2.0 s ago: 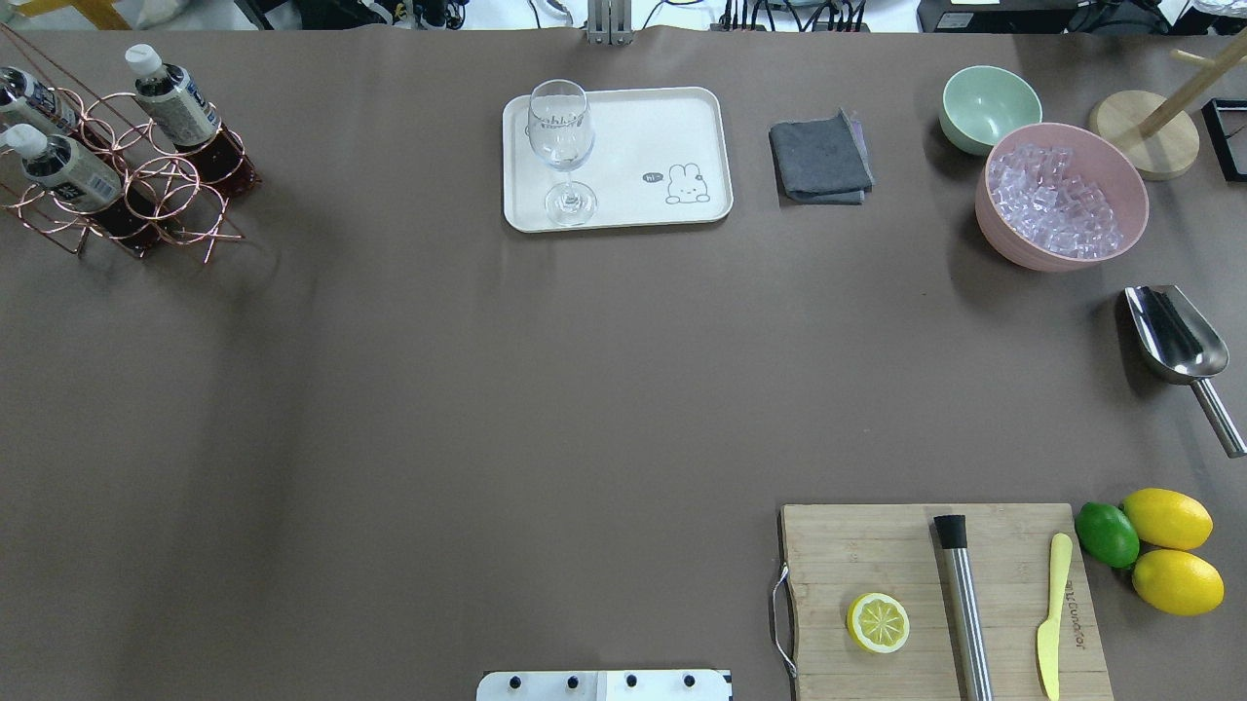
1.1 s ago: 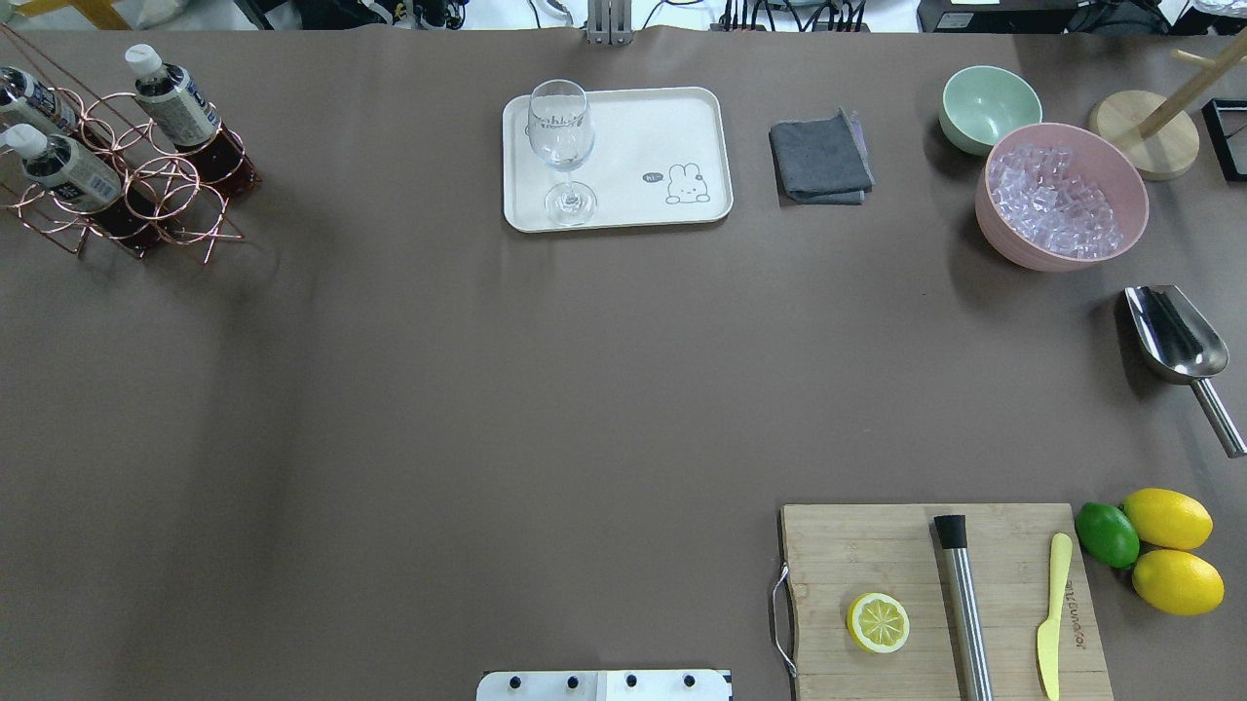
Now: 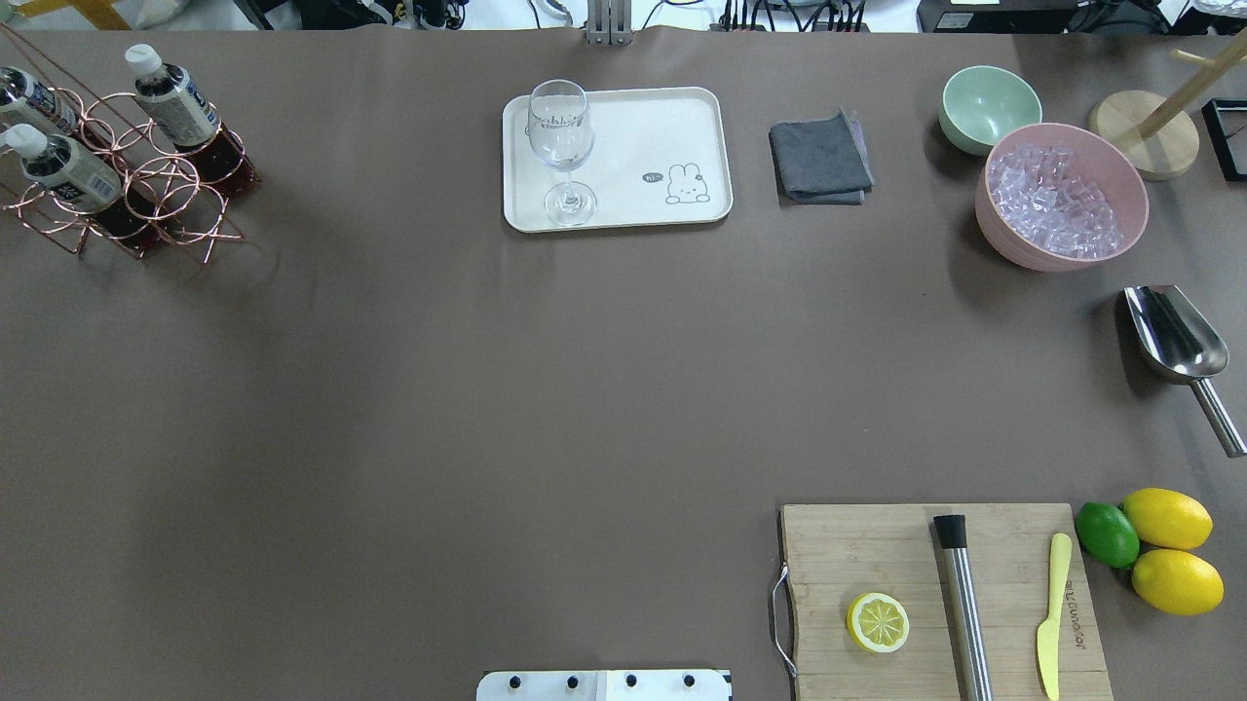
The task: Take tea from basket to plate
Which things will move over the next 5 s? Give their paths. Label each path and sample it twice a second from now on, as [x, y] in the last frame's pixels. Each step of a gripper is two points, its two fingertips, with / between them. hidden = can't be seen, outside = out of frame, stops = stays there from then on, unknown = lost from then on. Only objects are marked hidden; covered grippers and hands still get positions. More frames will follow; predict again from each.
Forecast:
copper wire basket: [113, 160] [113, 160] [113, 160] [113, 160] [113, 160] [113, 160] [113, 160] [113, 160] [109, 156] [101, 148] [94, 141]
tea bottle with white cap: [193, 123] [193, 123] [193, 123] [193, 123] [193, 123] [193, 123] [193, 123] [193, 123] [188, 119] [178, 110] [169, 102]
tea bottle with white cap: [92, 191] [92, 191] [92, 191] [92, 191] [92, 191] [92, 191] [92, 190] [92, 189] [85, 184] [70, 174] [55, 164]
tea bottle with white cap: [43, 113] [43, 113] [43, 113] [43, 113] [43, 113] [43, 113] [43, 112] [43, 111] [40, 106] [32, 96] [26, 86]

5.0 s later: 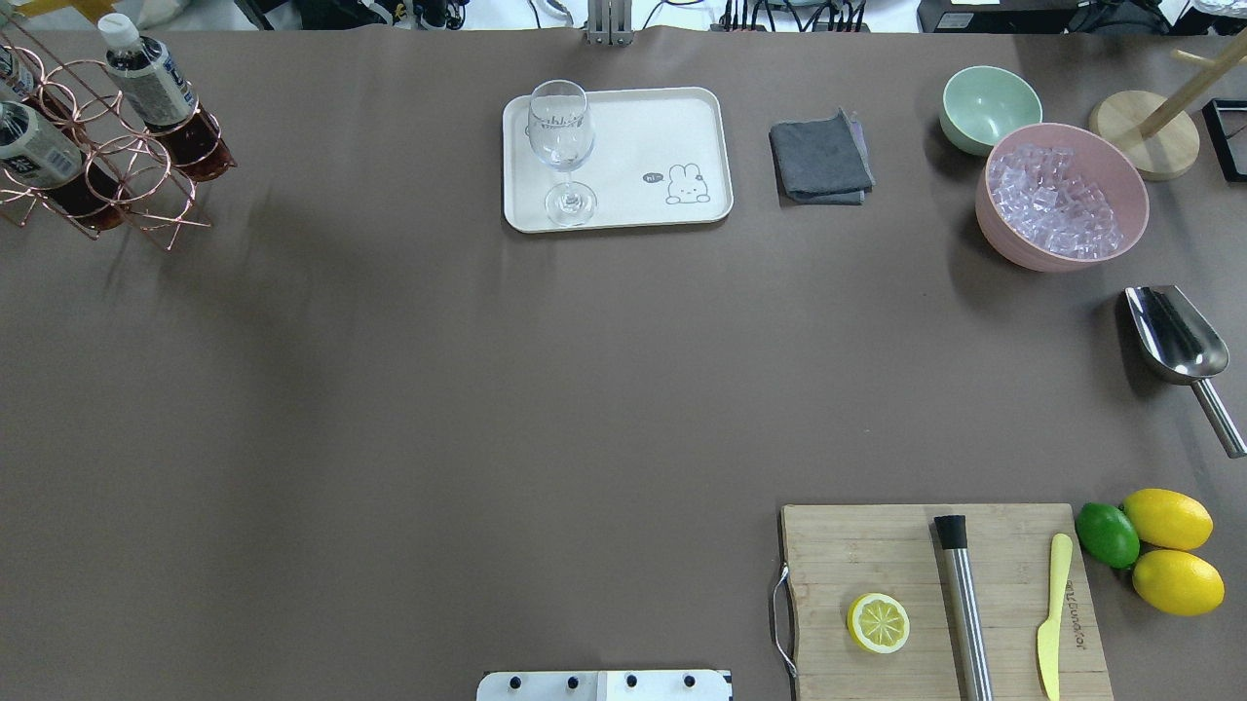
copper wire basket: [94, 140] [149, 173] [204, 206] [258, 238] [302, 249] [394, 268] [466, 293] [516, 310] [545, 318] [571, 347] [595, 387]
tea bottle with white cap: [168, 101] [238, 146] [308, 190] [377, 234] [415, 243] [498, 275] [571, 291] [614, 288] [630, 270] [648, 285] [668, 319]
tea bottle with white cap: [54, 164] [110, 200] [165, 237] [219, 273] [261, 280] [351, 296] [433, 329] [496, 351] [542, 362] [574, 388] [597, 421]
tea bottle with white cap: [25, 86] [84, 109] [143, 133] [202, 156] [247, 165] [352, 183] [416, 220] [450, 252] [459, 278] [475, 314] [497, 354]
robot's left gripper: outside outside outside/[16, 8] [157, 95]/[174, 68] [290, 129]/[305, 104] [416, 180]/[428, 155] [491, 202]/[498, 174] [539, 223]/[540, 194] [553, 235]/[549, 207] [572, 275]/[567, 248] [592, 327]/[587, 302]

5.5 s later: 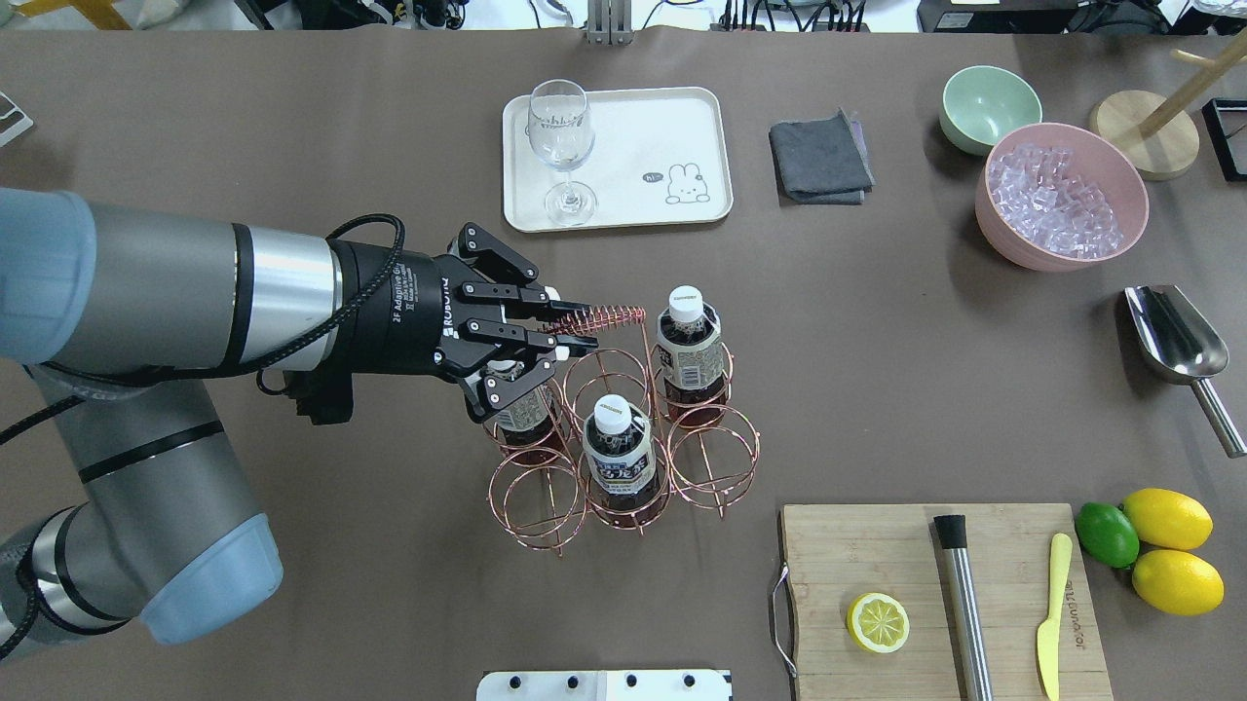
copper wire basket: [622, 430] [600, 425] [622, 429] [610, 437] [617, 449] [620, 445] [621, 444] [622, 447] stops
tea bottle with white cap: [690, 356] [674, 353] [691, 350] [682, 361] [689, 375] [694, 370] [695, 369] [696, 373] [696, 376] stops
robot's left gripper: [595, 355]/[590, 329] [598, 360]/[594, 334] [602, 368]/[597, 342] [608, 381]/[604, 355] [612, 384]/[609, 358] stops
robot's right gripper: outside outside outside outside outside outside outside outside [1078, 237]/[1169, 246] [885, 260]/[981, 284] [727, 271]/[820, 299]

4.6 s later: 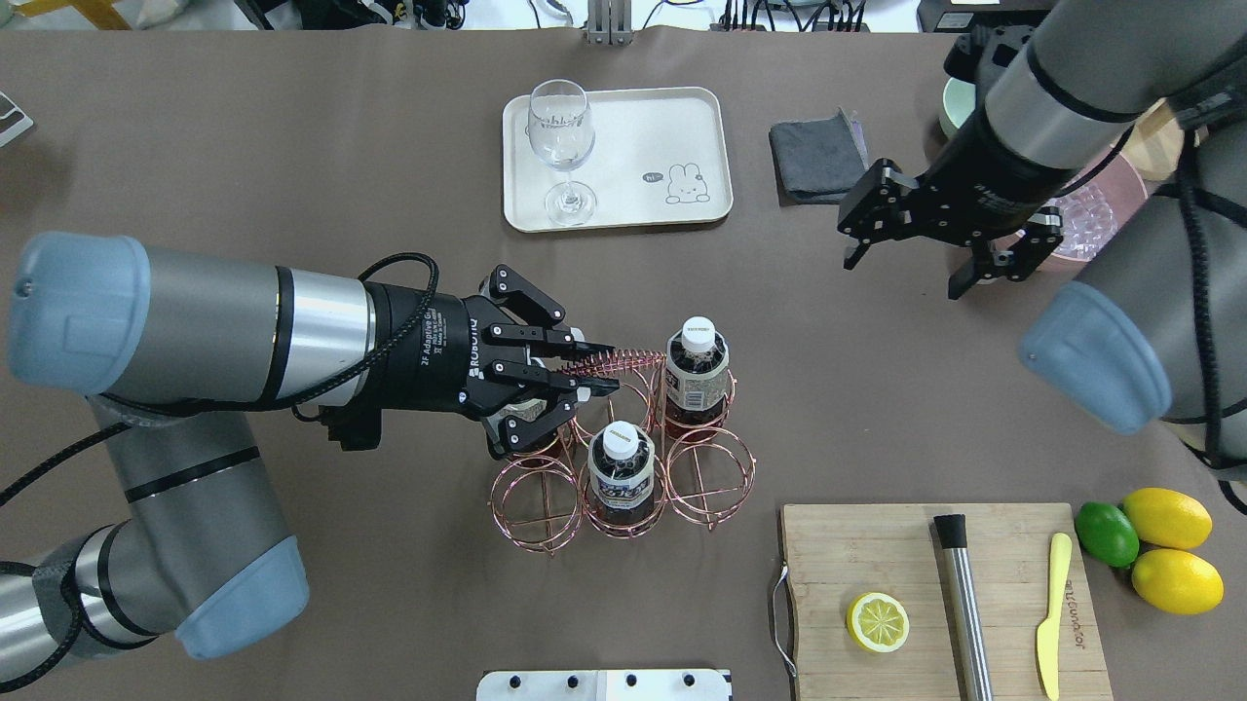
tea bottle with white cap: [696, 380] [698, 384] [698, 384] [698, 384] [698, 384] [699, 386] [703, 390] [709, 395] [718, 367] [719, 271] [721, 176]
robot's right gripper: [858, 265]/[953, 290] [710, 270]/[802, 297] [658, 299]/[743, 320] [661, 328]/[734, 344] [671, 344]/[736, 356] [685, 350]/[720, 357] [697, 357]/[731, 363] [706, 357]/[742, 363] [736, 268]/[775, 275] [717, 169]/[759, 177] [724, 73]/[762, 78]

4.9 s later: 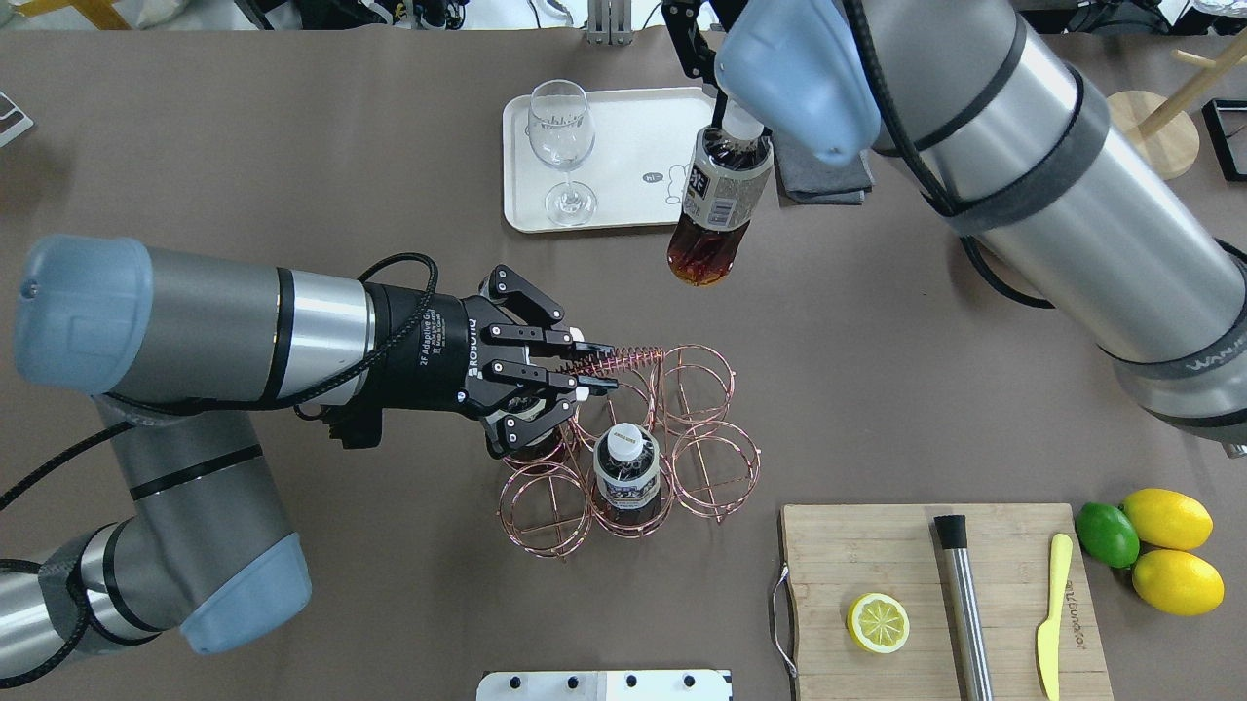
copper wire basket: [627, 450] [627, 450] [627, 450] [632, 443] [636, 422] [599, 391] [519, 339] [432, 286] [366, 265] [341, 267] [289, 241]
tea bottle with white cap: [719, 197] [721, 129] [707, 96] [699, 98] [685, 114] [679, 118] [673, 119] stops
tea bottle with white cap: [627, 475] [627, 473] [627, 473] [630, 468] [633, 452] [595, 421] [512, 369] [420, 317] [347, 293] [315, 290] [260, 257]
tea bottle with white cap: [530, 415] [530, 415] [530, 415] [534, 409] [537, 392] [502, 356] [429, 289] [349, 224] [301, 190] [294, 183] [245, 154]
robot's left gripper: [615, 391]/[612, 365] [614, 391]/[611, 365] [613, 391]/[610, 365] [610, 389]/[608, 363] [595, 368]/[593, 342] [561, 319]/[560, 293] [471, 252]/[473, 224] [324, 176]/[329, 149] [240, 147]/[249, 120] [218, 146]/[230, 120] [132, 101]/[145, 75]
robot's right gripper: [724, 100]/[764, 105] [716, 47]/[749, 51] [707, 36]/[736, 40] [696, 43]/[725, 46] [680, 66]/[708, 68] [673, 70]/[700, 72] [664, 77]/[698, 79] [631, 60]/[707, 65] [686, 90]/[771, 94] [904, 161]/[993, 156] [1123, 189]/[1211, 180]

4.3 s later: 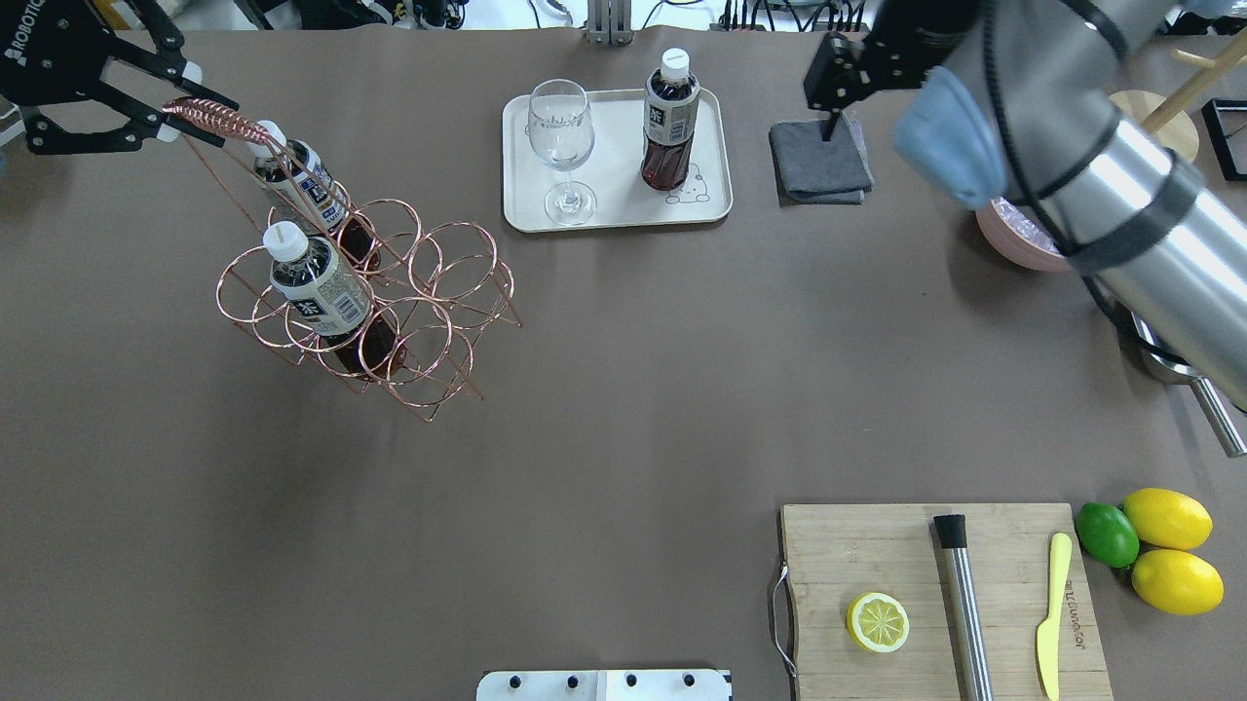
copper wire basket: [361, 276] [308, 250] [255, 224] [203, 198] [156, 171] [124, 151] [115, 143] [110, 133] [110, 115] [110, 101] [114, 92]
tea bottle with white cap: [335, 302] [280, 269] [225, 236] [170, 204] [119, 175] [86, 156] [77, 154] [71, 147] [72, 128] [72, 110] [74, 97]
tea bottle with white cap: [312, 193] [263, 165] [213, 136] [164, 108] [113, 88] [73, 77] [53, 79] [47, 74] [47, 53] [53, 46] [60, 41]
robot's left gripper: [228, 149]/[239, 122] [174, 123]/[186, 98] [77, 71]/[88, 46] [25, 39]/[35, 14] outside outside outside outside outside outside outside
robot's right gripper: [821, 138]/[909, 136] [1043, 182]/[1131, 173] [1221, 221]/outside outside outside outside outside outside outside outside outside

